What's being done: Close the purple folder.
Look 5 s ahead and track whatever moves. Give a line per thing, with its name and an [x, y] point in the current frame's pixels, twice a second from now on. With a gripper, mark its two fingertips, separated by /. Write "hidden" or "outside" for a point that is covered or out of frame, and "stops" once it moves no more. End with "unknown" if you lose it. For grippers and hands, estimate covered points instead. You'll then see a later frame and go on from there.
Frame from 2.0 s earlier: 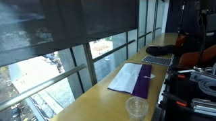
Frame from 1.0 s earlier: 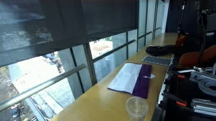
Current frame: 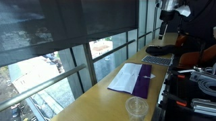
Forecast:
gripper: [162, 34]/[160, 39] [148, 43]/[145, 47] [144, 46]/[142, 50] [144, 47]/[141, 51] [141, 51]/[139, 53] [139, 56]/[138, 57] [135, 59]/[135, 60] [134, 61]/[134, 62] [134, 62]/[133, 63] [133, 63]/[133, 64] [132, 64]/[132, 64]

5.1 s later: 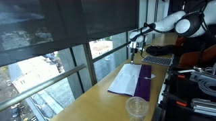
purple folder with white papers: [132, 80] [131, 79] [131, 76] [133, 67] [135, 59] [131, 61] [126, 64] [124, 65] [124, 66] stops
gripper: [132, 64]/[132, 64] [132, 63]/[132, 63] [132, 58]/[132, 58] [132, 48]/[132, 48] [127, 43]/[127, 43] [120, 50]/[120, 50] [118, 54]/[118, 54] [117, 57]/[117, 57] [117, 58]/[117, 58] [116, 60]/[116, 60] [116, 60]/[116, 60]

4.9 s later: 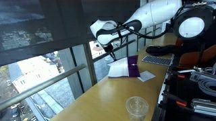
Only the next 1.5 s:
gripper: [116, 60]/[116, 60] [115, 60]/[116, 61] [112, 61]/[114, 64] [107, 61]/[108, 65]

